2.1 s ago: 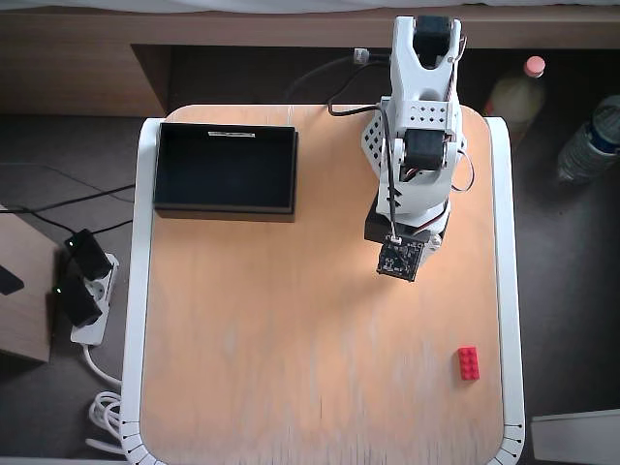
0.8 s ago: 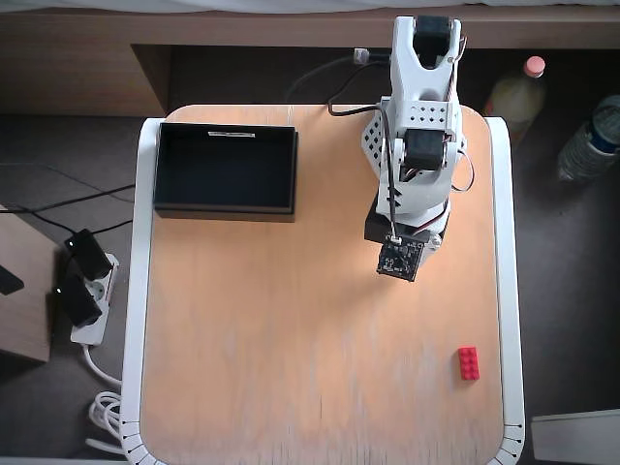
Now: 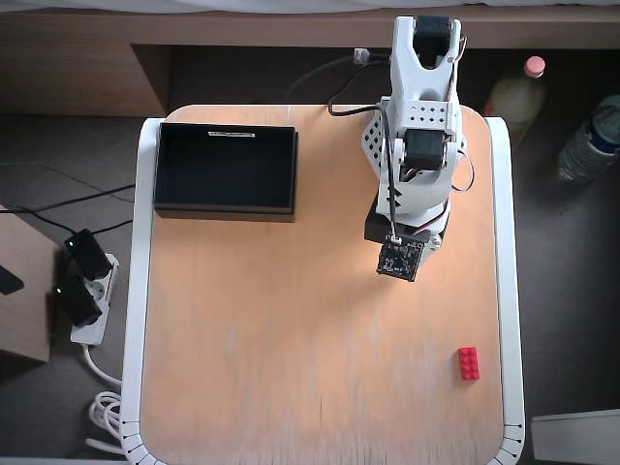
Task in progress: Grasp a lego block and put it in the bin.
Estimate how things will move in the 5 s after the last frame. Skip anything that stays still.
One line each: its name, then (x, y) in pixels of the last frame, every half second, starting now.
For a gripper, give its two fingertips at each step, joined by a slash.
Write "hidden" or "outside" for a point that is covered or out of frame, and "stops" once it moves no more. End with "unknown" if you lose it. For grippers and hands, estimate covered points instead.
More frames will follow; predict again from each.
gripper: (410, 346)/(410, 345) (410, 346)/(410, 345) (408, 346)/(408, 346) (403, 359)/(403, 359) (397, 406)/(397, 406) (429, 452)/(427, 448) outside/(464, 459) outside outside stops

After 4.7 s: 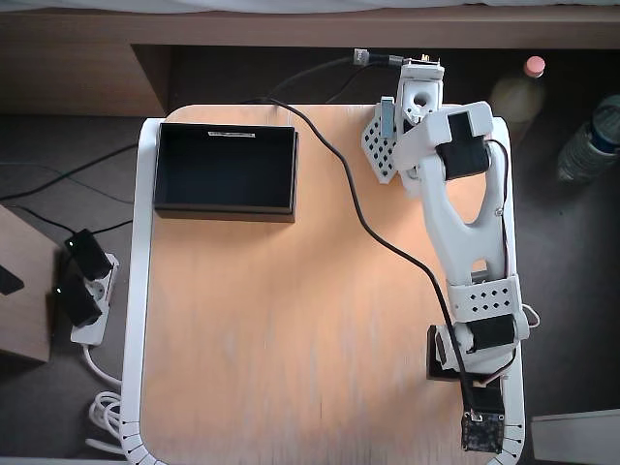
red lego block: hidden hidden hidden hidden hidden (248, 261) (227, 191) (220, 163) (215, 160) (213, 159) hidden
gripper: outside outside outside outside (291, 447)/(290, 443) (133, 311)/(138, 309) (95, 206)/(101, 207) (86, 160)/(92, 162) (75, 152)/(82, 154) (81, 152)/(88, 154) (77, 153)/(92, 158)

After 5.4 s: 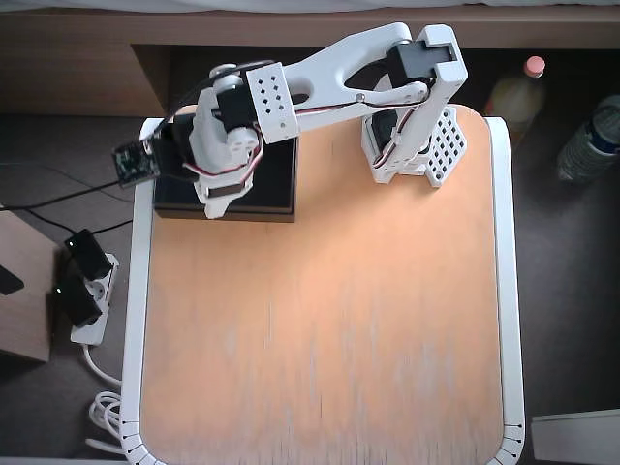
gripper: (77, 209)/(90, 211) (127, 275)/(130, 276) (236, 316)/(237, 316) (336, 322)/(336, 322) (391, 335)/(390, 335) (411, 345)/(411, 345) (410, 347)/(410, 347) (416, 346)/(416, 346) stops

